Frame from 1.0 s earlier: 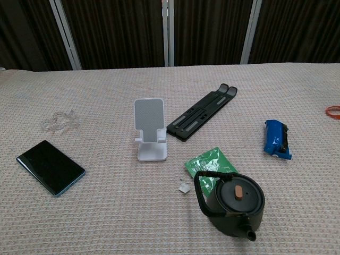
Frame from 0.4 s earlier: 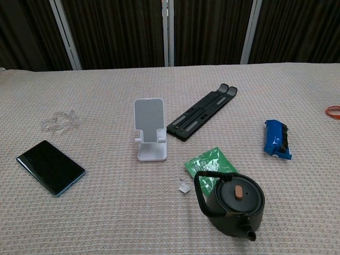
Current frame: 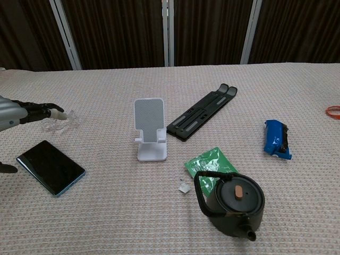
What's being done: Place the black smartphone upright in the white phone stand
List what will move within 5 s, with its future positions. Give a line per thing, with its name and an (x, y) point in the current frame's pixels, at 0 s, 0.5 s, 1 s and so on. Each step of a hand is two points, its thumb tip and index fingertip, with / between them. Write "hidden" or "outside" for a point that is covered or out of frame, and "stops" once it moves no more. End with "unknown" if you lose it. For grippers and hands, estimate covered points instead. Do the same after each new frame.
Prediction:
black smartphone: (50, 168) (50, 168) (50, 168) (49, 156) (47, 121) (99, 66) (130, 86) (139, 95) (147, 101) (146, 103) (144, 104)
left robot hand: (16, 171)/(66, 117) (33, 180)/(78, 140) (37, 183)/(79, 147) (38, 172)/(70, 142) (38, 139)/(69, 108) (77, 80)/(128, 65) (113, 106)/(157, 103) (121, 114)/(165, 111) (126, 118)/(174, 116) (122, 100)/(186, 86) (73, 61)/(125, 30)

